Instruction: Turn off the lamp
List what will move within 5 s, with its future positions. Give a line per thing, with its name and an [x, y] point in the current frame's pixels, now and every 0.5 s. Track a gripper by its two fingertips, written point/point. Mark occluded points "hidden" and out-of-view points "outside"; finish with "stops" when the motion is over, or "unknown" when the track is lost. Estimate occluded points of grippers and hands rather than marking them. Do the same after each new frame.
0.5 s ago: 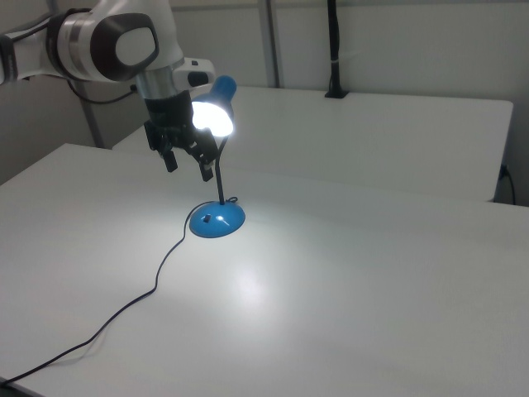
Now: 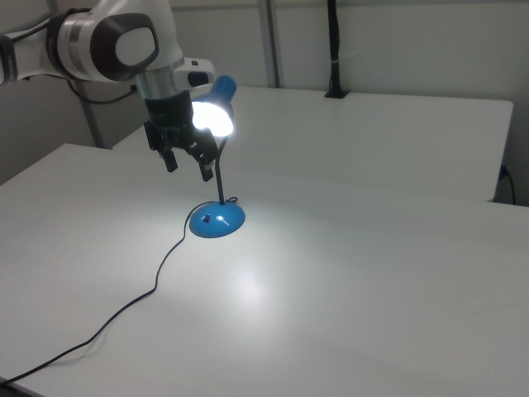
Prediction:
gripper: [208, 179]/[175, 171] [208, 179]/[175, 171] [208, 179]/[175, 171] [208, 179]/[175, 171] [208, 179]/[175, 171] [207, 179]/[176, 172] [195, 183]/[188, 182] [193, 182]/[193, 182] [190, 197]/[189, 197] [198, 213]/[197, 213] [203, 219]/[203, 219]

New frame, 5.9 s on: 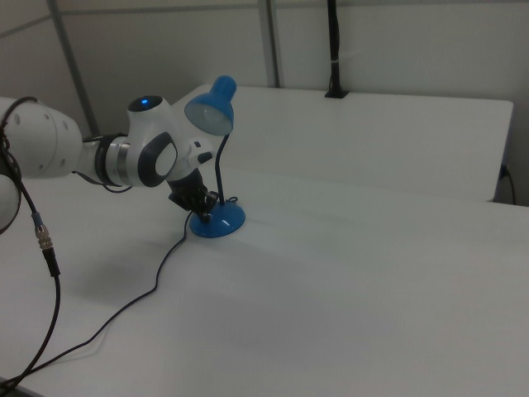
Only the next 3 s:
gripper: [206, 221]/[206, 221] [206, 221]/[206, 221] [199, 240]/[199, 240] [196, 244]/[196, 244] [182, 221]/[181, 221] [186, 188]/[165, 186] [196, 178]/[162, 174]

